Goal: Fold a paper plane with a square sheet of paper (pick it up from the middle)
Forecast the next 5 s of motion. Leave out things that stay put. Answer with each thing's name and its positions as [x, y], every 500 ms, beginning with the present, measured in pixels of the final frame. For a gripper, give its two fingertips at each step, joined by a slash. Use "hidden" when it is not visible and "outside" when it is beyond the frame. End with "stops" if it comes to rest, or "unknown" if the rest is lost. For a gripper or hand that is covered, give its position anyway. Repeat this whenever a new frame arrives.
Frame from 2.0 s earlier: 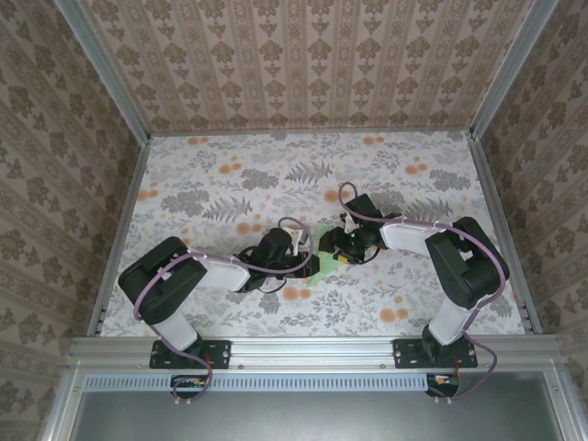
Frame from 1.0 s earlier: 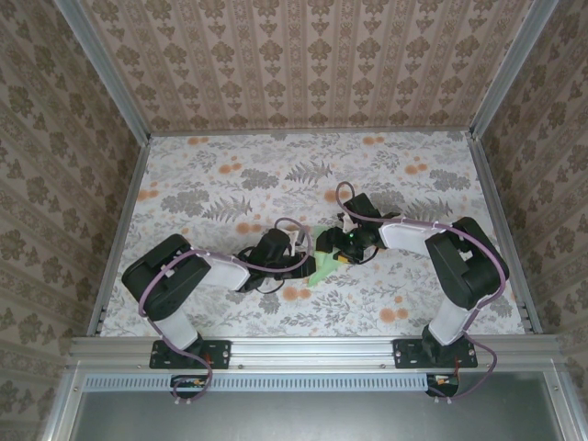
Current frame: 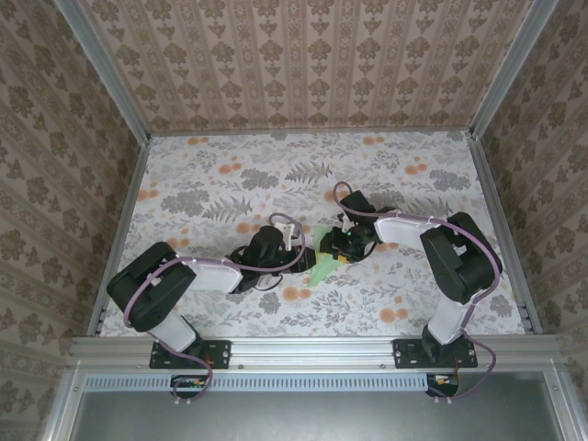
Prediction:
robot's right gripper: [323, 254]/[336, 259] [322, 253]/[336, 259] [320, 255]/[336, 261] [321, 255]/[336, 261] [321, 256]/[336, 261] [321, 256]/[336, 261] [319, 253]/[335, 258] [320, 239]/[325, 241] [315, 253]/[317, 253] [320, 250]/[321, 251] [321, 251]/[323, 251]

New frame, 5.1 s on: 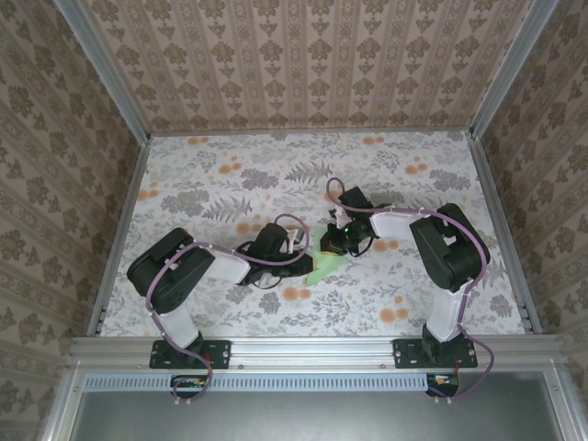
robot's left gripper: [313, 266]/[313, 266] [312, 255]/[312, 255] [317, 259]/[317, 259] [317, 261]/[317, 261] [317, 261]/[317, 261] [317, 260]/[317, 260] [318, 255]/[319, 255] [316, 258]/[316, 258] stops
robot's right gripper: [321, 251]/[323, 251] [321, 252]/[322, 252] [319, 251]/[320, 252] [322, 243]/[329, 245] [327, 244]/[339, 247] stops

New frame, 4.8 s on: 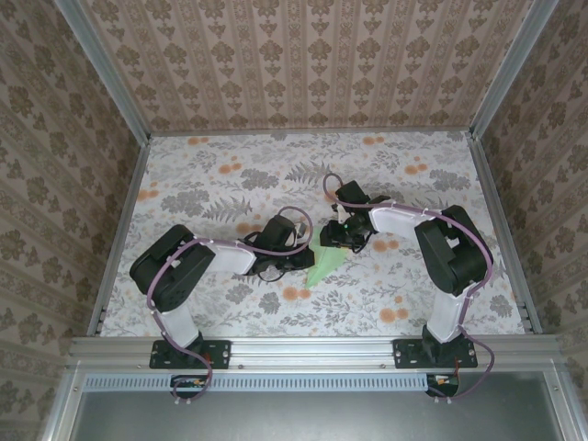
robot's left gripper: [313, 261]/[313, 261] [314, 261]/[314, 261] [314, 261]/[314, 261] [315, 261]/[315, 261] [315, 262]/[315, 262] [315, 262]/[315, 262] [315, 262]/[315, 262] [315, 262]/[315, 262] [315, 262]/[315, 262] [314, 263]/[314, 263] [315, 250]/[319, 249]
robot's right gripper: [324, 245]/[337, 247] [325, 246]/[338, 247] [325, 246]/[339, 248] [322, 247]/[322, 247] [322, 255]/[322, 255] [331, 241]/[332, 241] [321, 247]/[321, 247] [341, 219]/[341, 219] [326, 238]/[326, 238] [324, 251]/[324, 251] [324, 251]/[324, 251]

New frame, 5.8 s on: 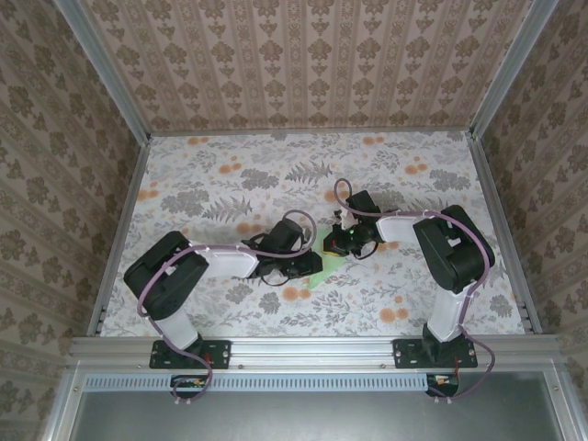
robot's left gripper: [317, 269]/[321, 268] [315, 274]/[319, 272] [316, 278]/[320, 277] [314, 282]/[318, 281] [313, 286]/[314, 285] [306, 276]/[306, 276] stops
robot's right gripper: [324, 252]/[324, 252] [324, 252]/[324, 252] [323, 252]/[324, 252] [323, 252]/[324, 252] [323, 252]/[323, 252] [323, 252]/[323, 252] [323, 252]/[323, 252] [324, 251]/[324, 251] [318, 260]/[318, 260] [316, 268]/[316, 268] [328, 255]/[328, 255]

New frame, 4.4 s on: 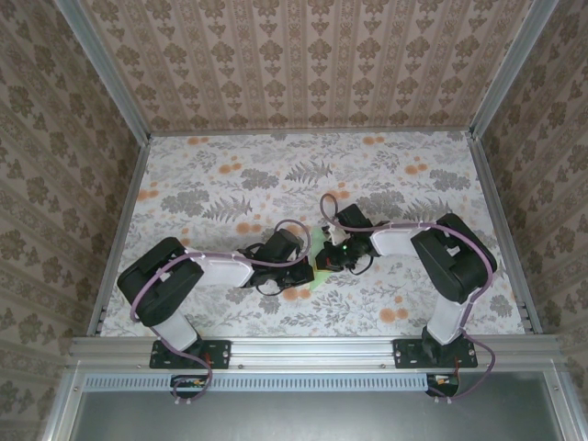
robot's left gripper: [311, 278]/[312, 278] [311, 277]/[311, 277] [309, 277]/[309, 277] [309, 274]/[309, 273] [310, 277]/[310, 276] [310, 277]/[310, 277] [310, 277]/[310, 277] [310, 277]/[310, 277] [310, 277]/[310, 277] [310, 277]/[310, 277] [298, 251]/[314, 248]
robot's right gripper: [315, 269]/[316, 269] [328, 256]/[328, 256] [317, 256]/[317, 256] [314, 260]/[314, 260] [314, 260]/[314, 260] [330, 240]/[330, 240] [347, 218]/[347, 218] [314, 254]/[314, 254] [322, 251]/[322, 251] [343, 224]/[343, 224] [344, 225]/[351, 230]

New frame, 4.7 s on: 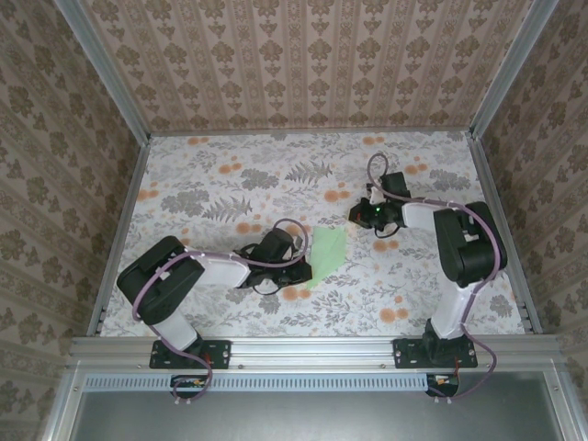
green folded paper: [326, 252] [325, 252] [324, 253] [321, 243] [312, 220] [298, 209] [283, 210] [272, 216] [277, 243] [282, 248] [284, 251]
robot's left gripper: [311, 276]/[311, 276] [282, 237]/[303, 231] [262, 243]/[288, 234] [262, 252]/[285, 241] [283, 247]/[297, 234] [298, 227]/[302, 219] [298, 223]/[298, 222] [258, 230]/[260, 229] [268, 243]/[285, 245] [251, 239]/[279, 230] [218, 253]/[243, 237]
robot's right gripper: [348, 219]/[348, 219] [337, 240]/[347, 246] [320, 251]/[328, 255] [314, 250]/[315, 251] [304, 211]/[304, 212] [300, 205]/[301, 206] [306, 211]/[310, 218] [336, 217]/[353, 224] [344, 228]/[363, 235] [311, 248]/[325, 250] [265, 267]/[275, 266]

